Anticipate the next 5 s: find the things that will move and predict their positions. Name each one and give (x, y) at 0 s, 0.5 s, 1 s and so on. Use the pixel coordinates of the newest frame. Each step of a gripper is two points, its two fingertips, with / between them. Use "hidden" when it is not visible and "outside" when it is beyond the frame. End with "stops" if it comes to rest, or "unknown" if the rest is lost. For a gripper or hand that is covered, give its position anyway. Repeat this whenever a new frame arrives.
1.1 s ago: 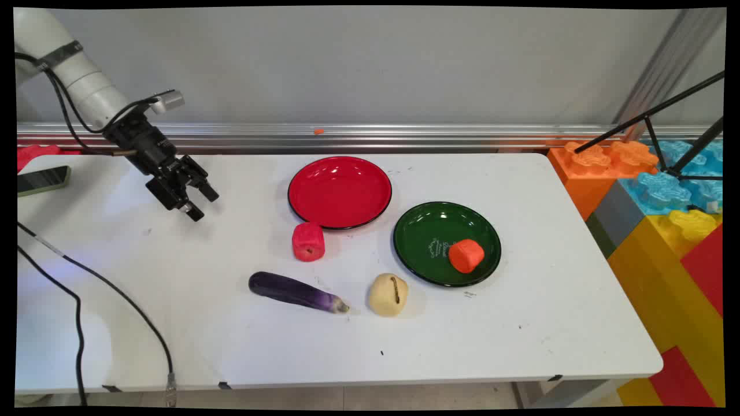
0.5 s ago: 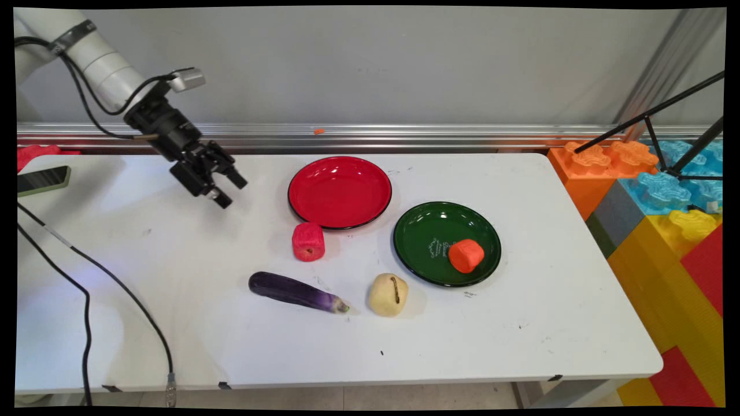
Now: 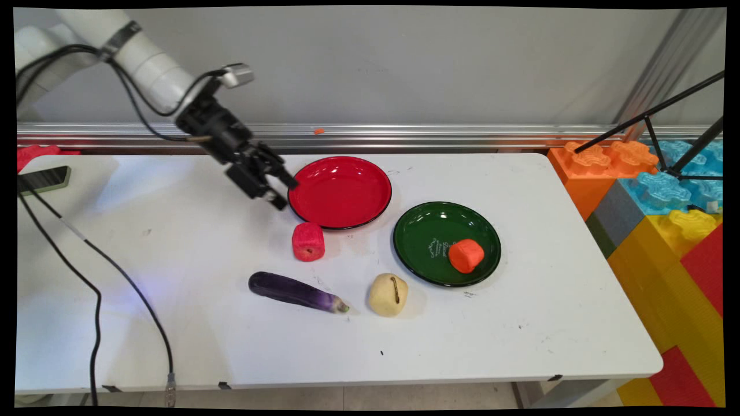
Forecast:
orange toy fruit: (466, 255) (466, 255) (466, 255) (466, 255) (466, 255) (467, 255) (467, 254) (464, 245) (452, 233) (412, 235) (360, 256)
robot gripper: (282, 206)/(295, 185) (363, 223)/(361, 202) (421, 232)/(410, 212) (452, 244)/(439, 224) (463, 250)/(451, 230) (471, 255)/(460, 235) (479, 260)/(468, 240) (477, 250)/(466, 231) (464, 240)/(453, 221) (417, 241)/(414, 221) (361, 263)/(364, 241)

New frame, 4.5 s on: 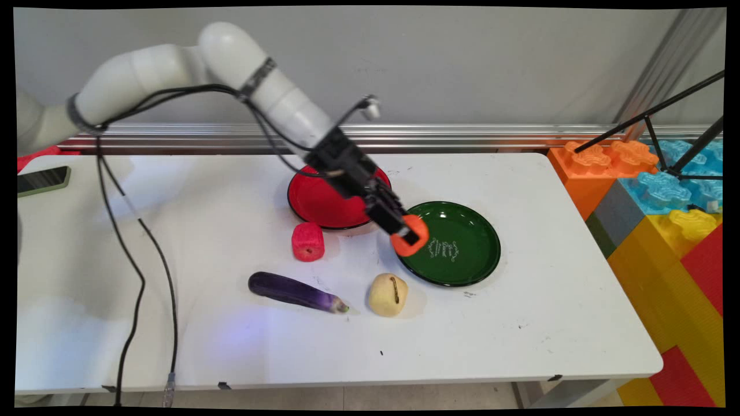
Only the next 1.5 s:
orange toy fruit: (409, 235) (356, 258) (303, 281) (267, 296)
robot gripper: (414, 242)/(412, 221) (357, 265)/(361, 243) (300, 288)/(310, 265) (262, 304)/(276, 280)

